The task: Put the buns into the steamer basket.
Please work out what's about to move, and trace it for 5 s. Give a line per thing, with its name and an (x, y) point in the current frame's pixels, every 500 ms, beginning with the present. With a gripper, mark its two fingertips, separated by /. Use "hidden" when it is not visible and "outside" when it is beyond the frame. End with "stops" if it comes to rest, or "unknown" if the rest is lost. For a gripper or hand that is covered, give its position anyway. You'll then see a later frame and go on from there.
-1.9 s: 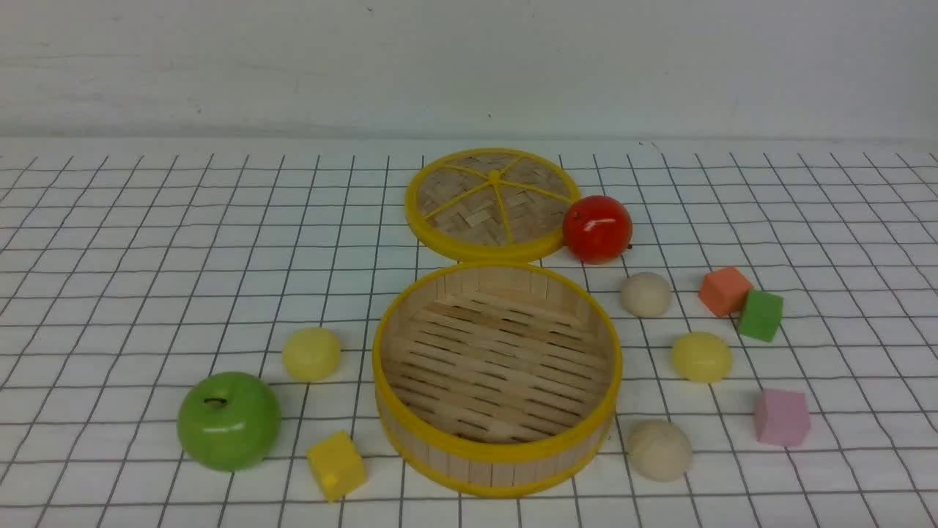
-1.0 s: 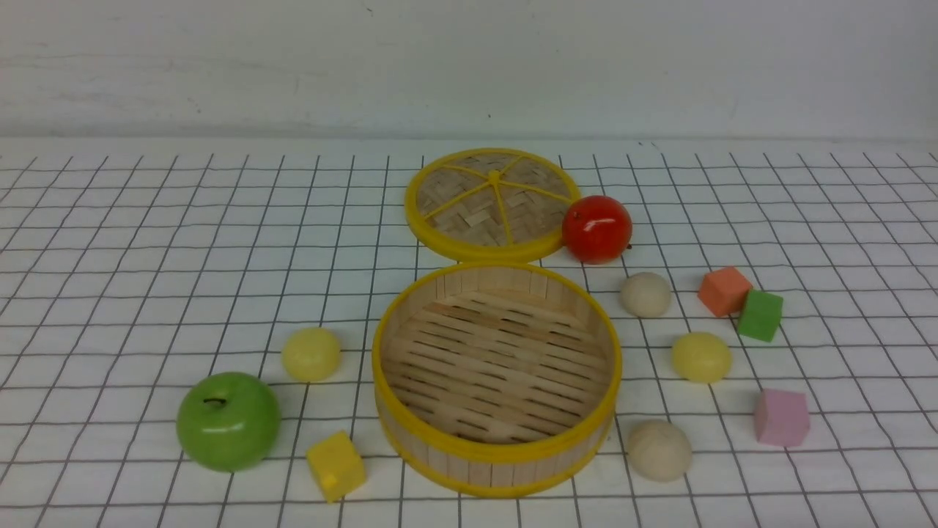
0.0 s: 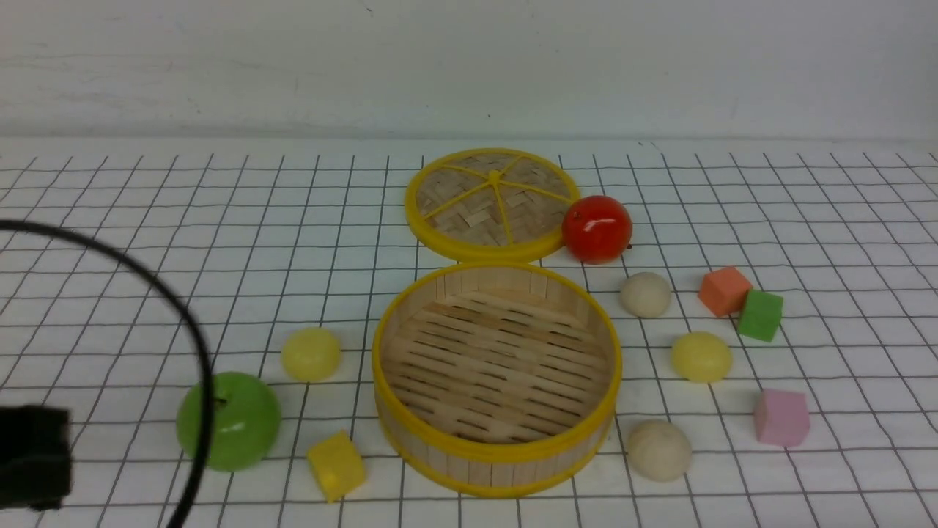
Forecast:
yellow bun: (312, 353) (312, 353) (312, 353) (312, 353) (316, 331) (321, 308) (364, 306) (424, 316) stops
robot's left gripper: (46, 478)/(52, 476) (295, 372)/(295, 372) (280, 335)/(307, 339) (297, 339)/(331, 345) (306, 347)/(324, 351) (311, 334)/(311, 334) (428, 301)/(428, 301) (418, 304)/(427, 309) (397, 264)/(459, 285) (351, 313)/(351, 313) (163, 491)/(163, 491)

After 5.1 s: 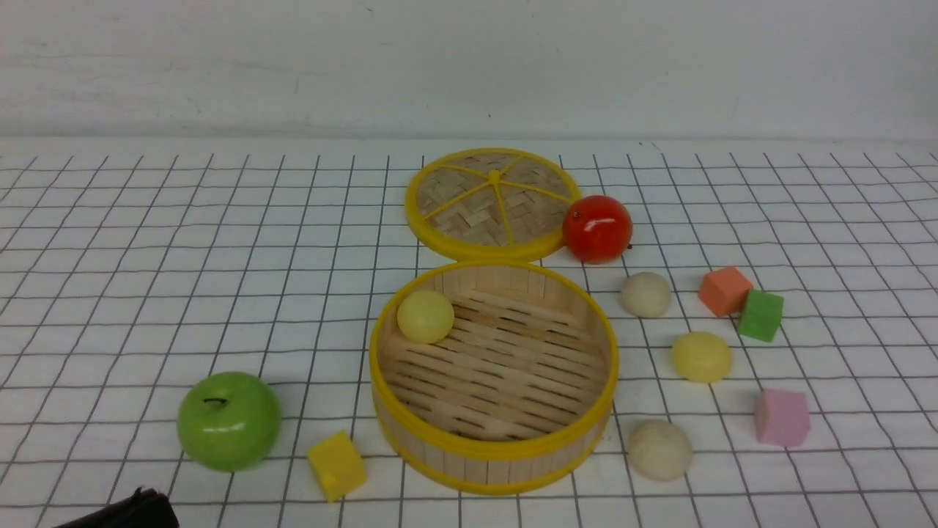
white bun: (660, 450) (660, 450) (660, 448) (661, 435) (663, 423) (602, 324) (497, 304) (487, 311) stops
robot's left gripper: (160, 516)/(160, 516) outside stops
robot's right gripper: outside (934, 462)/outside (713, 448)/(732, 443) (638, 438)/(675, 429) (652, 440)/(658, 438) (609, 313)/(613, 312) (498, 292)/(506, 291) (475, 277)/(530, 265) (706, 327)/(746, 317) (687, 322)/(722, 322) (682, 339)/(712, 339)

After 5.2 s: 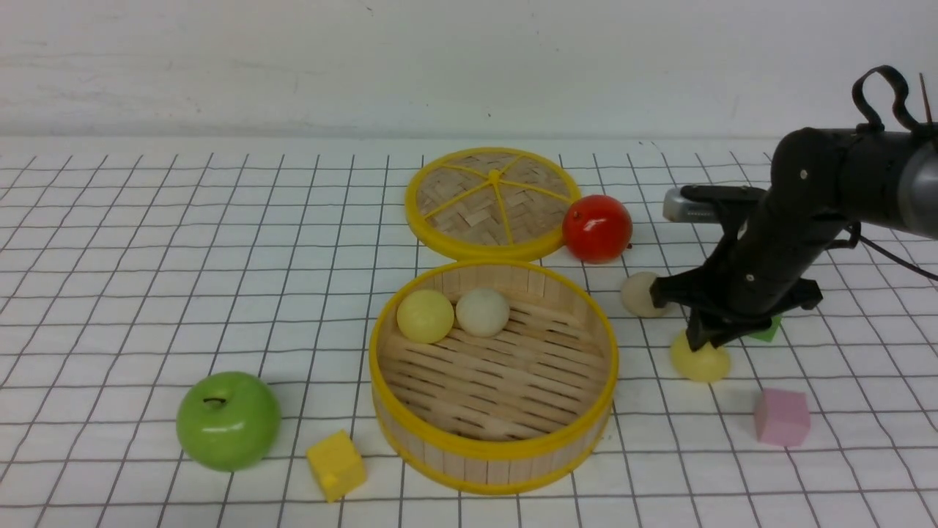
yellow bun: (701, 355) (653, 309) (555, 310) (550, 320) stops
white bun: (646, 295) (646, 295) (646, 295) (646, 295) (646, 295) (646, 295) (646, 295) (581, 324) (527, 354) (490, 384) (490, 384)
robot's right gripper: (691, 340)/(704, 340) (640, 271)/(642, 271) (548, 307)/(560, 304) (570, 245)/(624, 233) (658, 265)/(684, 265) (633, 275)/(662, 276) (640, 283)/(648, 283) (648, 244)/(651, 243) (491, 357)/(501, 352) (488, 358)/(537, 342) (662, 371)/(662, 371)

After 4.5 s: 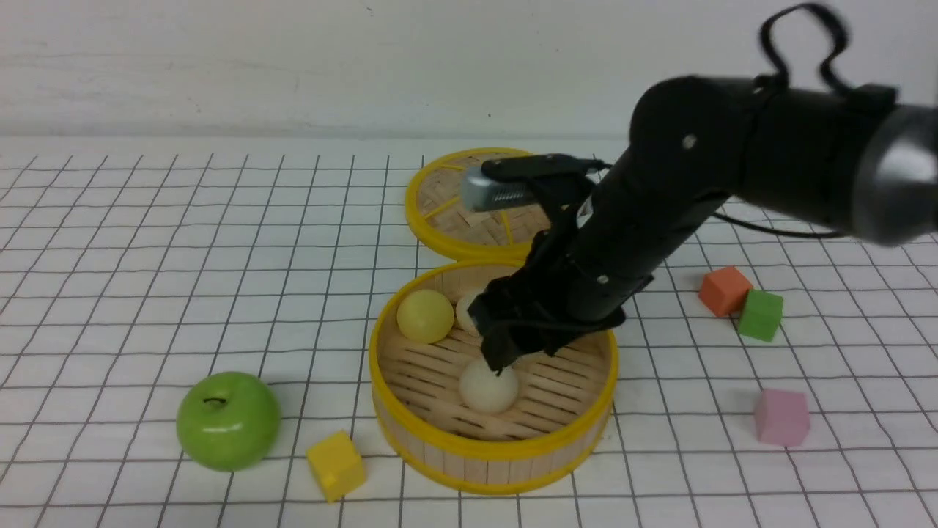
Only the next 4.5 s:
robot's left gripper: outside outside outside outside outside (139, 521)/outside outside stops
robot's right gripper: (488, 358)/(537, 342) (662, 371)/(662, 371) (897, 423)/(897, 423) outside outside stops

